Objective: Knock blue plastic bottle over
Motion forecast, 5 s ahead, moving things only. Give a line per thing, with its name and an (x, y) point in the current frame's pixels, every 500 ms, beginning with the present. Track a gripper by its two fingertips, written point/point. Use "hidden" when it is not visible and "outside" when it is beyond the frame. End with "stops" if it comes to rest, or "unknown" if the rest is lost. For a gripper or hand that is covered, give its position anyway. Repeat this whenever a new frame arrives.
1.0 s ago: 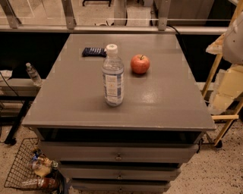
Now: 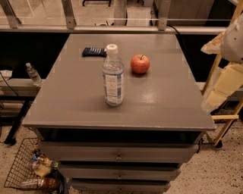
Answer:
clear plastic water bottle with blue label: (113, 77) (113, 77) (113, 77) (113, 77) (113, 77) (113, 77) (113, 77) (113, 77) (118, 76) (124, 72) (129, 67)
robot gripper: (204, 110)/(202, 49) (181, 95)/(179, 46) (154, 84)/(156, 42) (130, 86)/(139, 45) (117, 86)/(131, 47) (112, 87)/(127, 49) (107, 89)/(122, 51) (105, 82)/(115, 60) (110, 78)/(118, 64) (117, 77)/(121, 59) (124, 76)/(125, 55)

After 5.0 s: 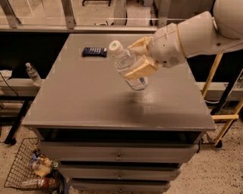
clear plastic water bottle with blue label: (129, 67) (125, 73) (120, 79) (114, 84) (108, 90) (104, 95) (102, 98) (100, 101) (98, 103) stops
robot gripper: (124, 76)/(125, 55) (120, 83)/(115, 63) (116, 90)/(110, 69) (112, 97)/(105, 76) (107, 103)/(100, 82) (103, 108)/(96, 87) (100, 111)/(93, 91) (98, 114)/(91, 94) (97, 116)/(89, 96) (97, 116)/(89, 96) (101, 121)/(84, 89)

